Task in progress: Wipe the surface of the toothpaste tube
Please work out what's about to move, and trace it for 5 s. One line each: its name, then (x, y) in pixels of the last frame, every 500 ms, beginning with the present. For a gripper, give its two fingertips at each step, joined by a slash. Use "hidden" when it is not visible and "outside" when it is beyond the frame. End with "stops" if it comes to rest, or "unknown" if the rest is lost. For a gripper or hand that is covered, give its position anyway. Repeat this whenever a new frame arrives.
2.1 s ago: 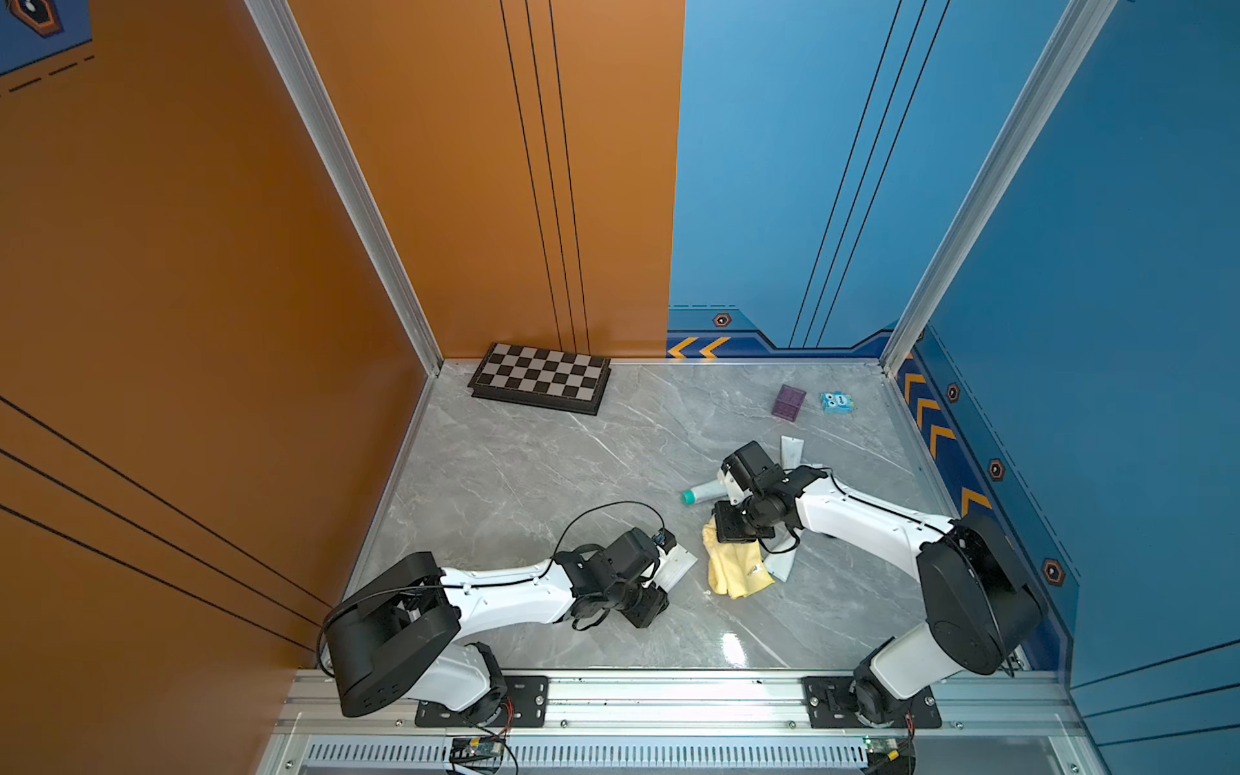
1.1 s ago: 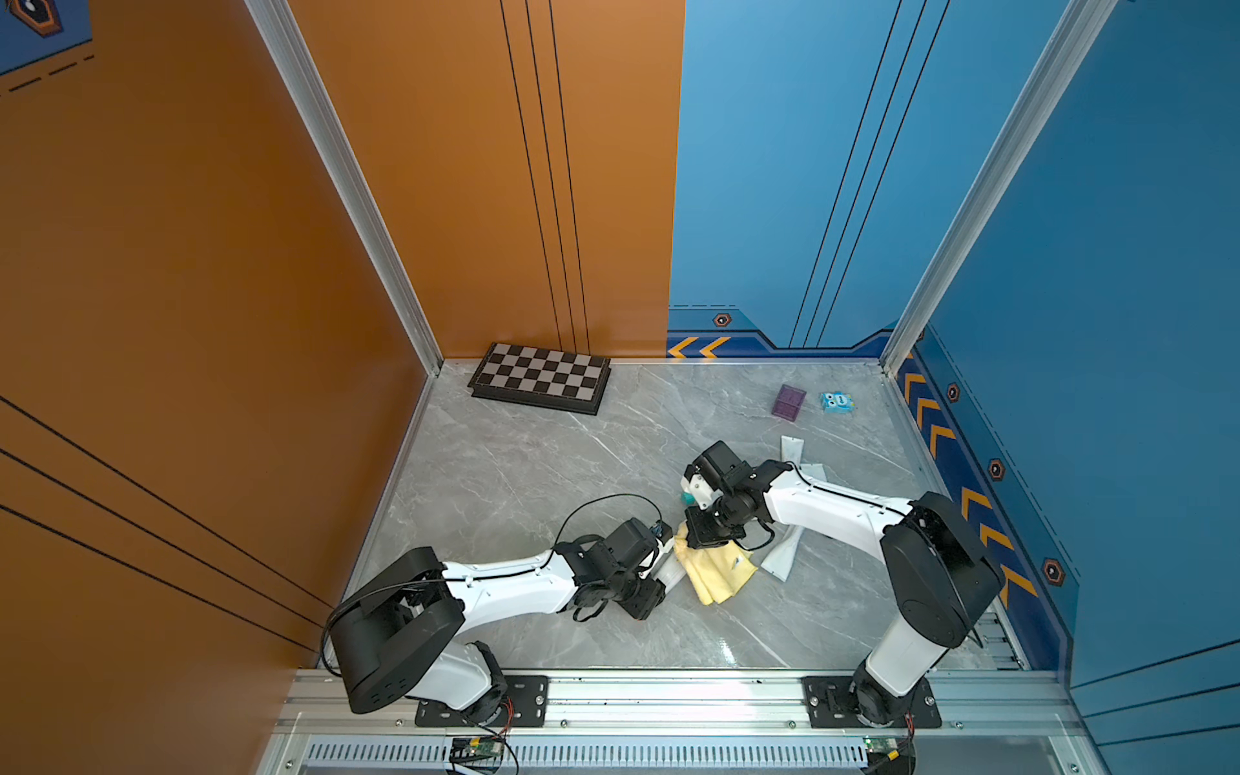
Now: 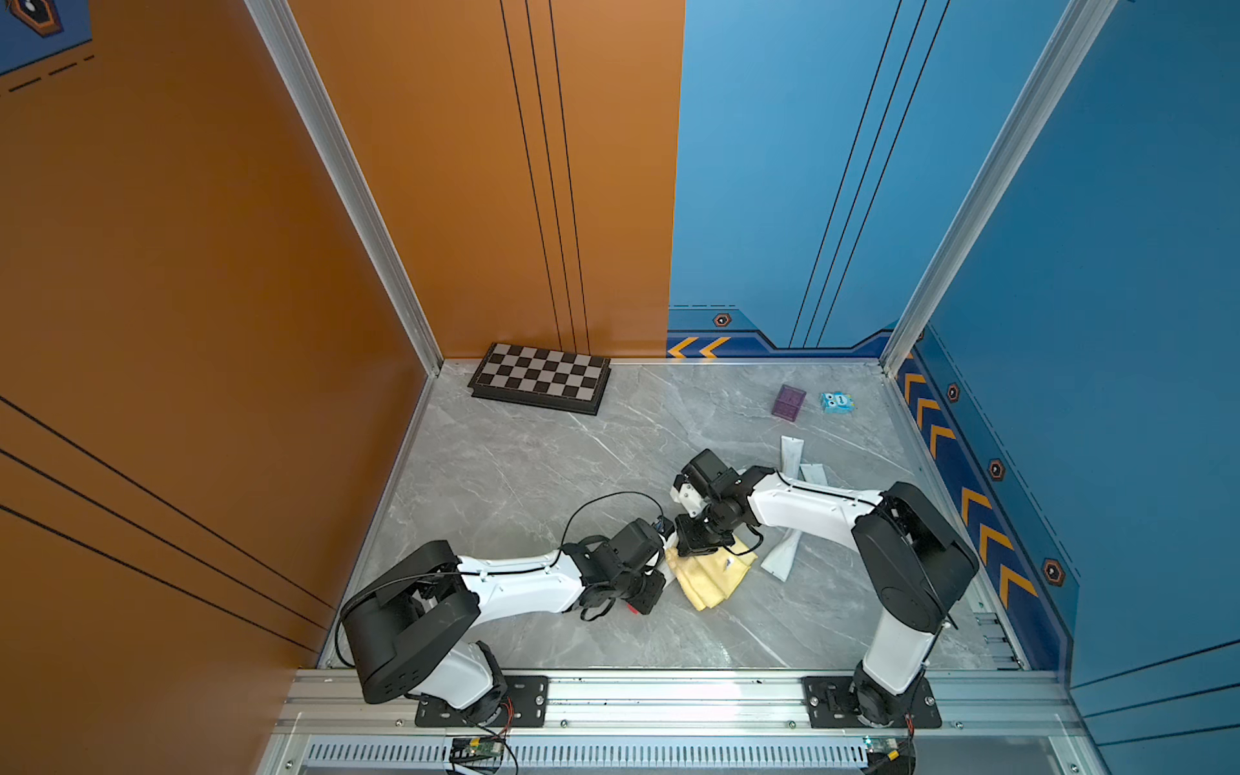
yellow cloth: (709, 572) (717, 566) (715, 566) (701, 573) (704, 580) (707, 587) (715, 581) (725, 579) (730, 577) (742, 576) (741, 579)
robot's left gripper: (653, 583)/(661, 589) (653, 583)/(662, 589) (653, 583)/(661, 589) (648, 584)/(656, 589) (653, 581)/(661, 586) (653, 580)/(661, 585) (662, 577)/(670, 583) (671, 590)/(679, 597) stops
robot's right gripper: (677, 554)/(678, 554) (687, 548)/(688, 548) (681, 550)/(682, 550) (665, 559)/(666, 559) (670, 570)/(671, 570) (674, 568)/(675, 567) (705, 539)/(706, 539) (701, 540)/(702, 540) (696, 564)/(697, 564) (703, 559)/(705, 559) (718, 542)/(720, 542)

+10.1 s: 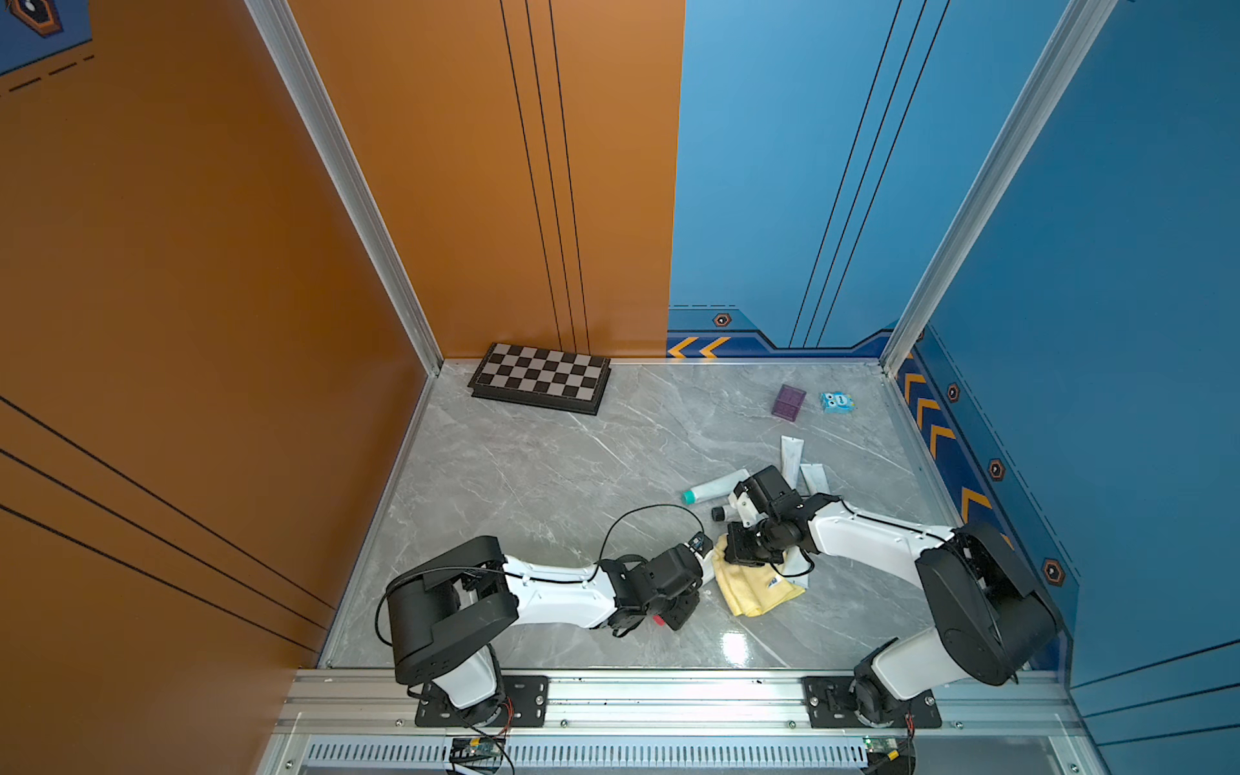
yellow cloth: (754, 579) (748, 576) (741, 572) (720, 522) (736, 503) (749, 502) (747, 524) (735, 560) (706, 588) (690, 574) (694, 548)
toothpaste tube with red cap: (688, 587) (688, 587) (688, 587) (672, 576) (659, 550) (654, 515) (661, 492) (672, 480) stops
robot's left gripper: (684, 590)/(690, 595) (684, 590)/(690, 595) (684, 590)/(689, 595) (671, 578)/(677, 583) (649, 555)/(656, 559) (648, 518)/(656, 521) (666, 482)/(675, 485) (631, 471)/(673, 482) (579, 479)/(626, 483) (561, 486)/(608, 488) (565, 487)/(611, 490)
robot's right gripper: (725, 557)/(727, 557) (710, 557)/(711, 557) (709, 552)/(710, 552) (705, 500)/(707, 501) (737, 470)/(739, 471) (748, 471)/(749, 471) (745, 488)/(746, 489) (722, 528)/(724, 528) (679, 566)/(681, 565) (624, 576)/(665, 559) (714, 486)/(744, 491)

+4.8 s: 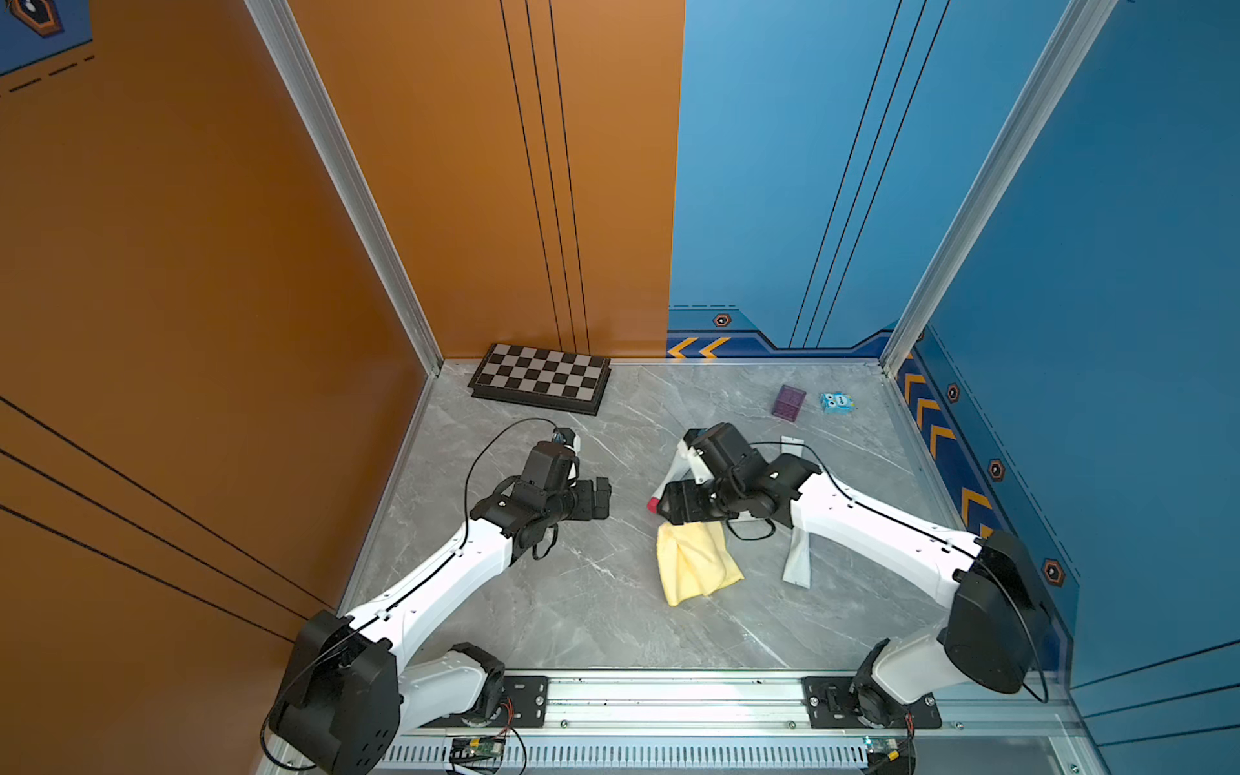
yellow cloth: (694, 560) (695, 531) (696, 502) (608, 529) (579, 560) (593, 553) stops
robot's left gripper: (563, 487)/(609, 488) (572, 494)/(618, 498) (568, 481)/(614, 485) (531, 477)/(581, 476) (528, 492)/(578, 489) (550, 534)/(597, 530) (575, 555)/(610, 556) (582, 542)/(616, 545) (573, 546)/(610, 546) (547, 545)/(597, 546) (546, 532)/(597, 535)
robot's right gripper: (658, 510)/(692, 506) (707, 506)/(716, 506) (694, 467)/(695, 467) (602, 491)/(603, 491) (572, 523)/(573, 523) (610, 544)/(611, 544) (614, 544)/(615, 544) (629, 518)/(643, 519) (677, 495)/(693, 498) (723, 488)/(745, 495) (761, 490)/(788, 501)

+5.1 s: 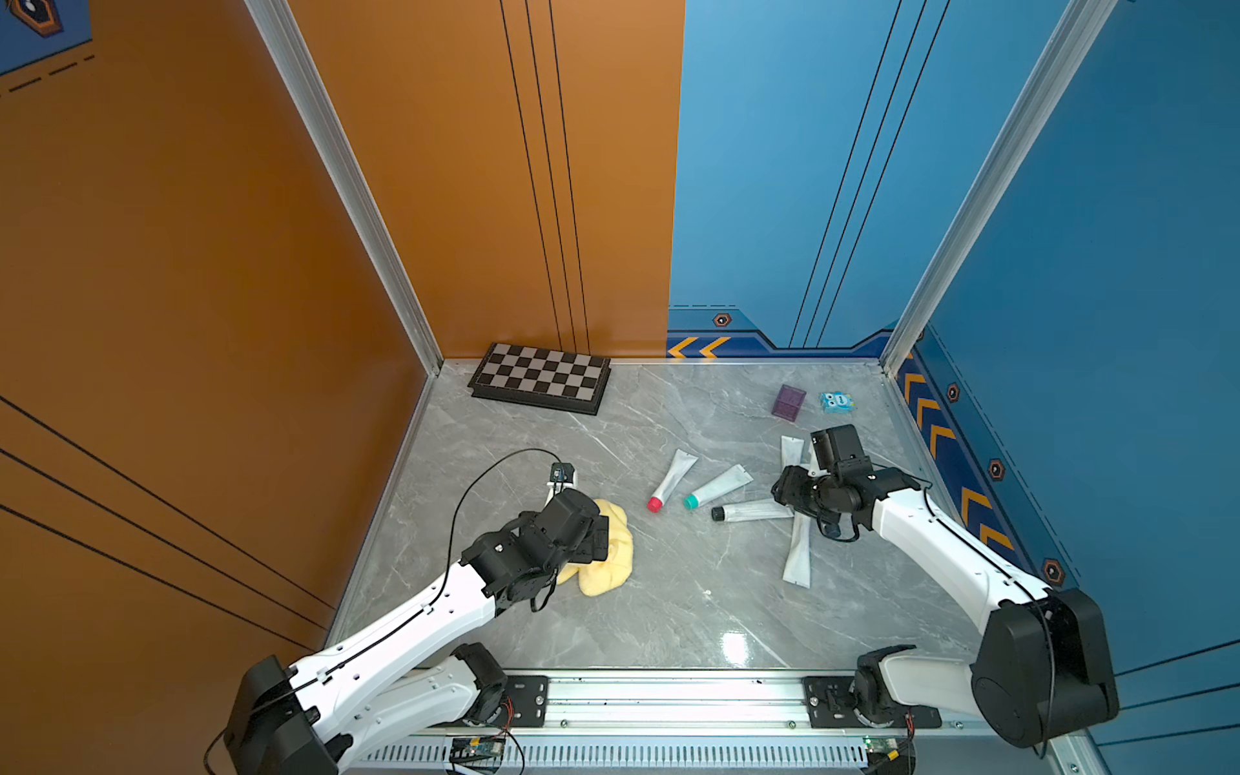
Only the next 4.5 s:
white toothpaste tube with dark cap: (798, 550) (798, 550) (792, 542) (781, 528) stops
robot's left gripper: (549, 520)/(601, 523) (568, 518)/(619, 529) (568, 519)/(619, 530) (563, 524)/(614, 534) (567, 524)/(618, 536) (558, 491)/(611, 502) (493, 447)/(549, 451) (486, 480)/(535, 485) (493, 473)/(538, 474) (488, 466)/(534, 465)
robot's right gripper: (773, 489)/(800, 502) (790, 506)/(818, 521) (773, 518)/(802, 530) (754, 502)/(782, 511) (753, 501)/(783, 512) (778, 449)/(827, 466) (865, 456)/(921, 482) (861, 476)/(912, 501) (820, 471)/(868, 483) (816, 464)/(865, 473)

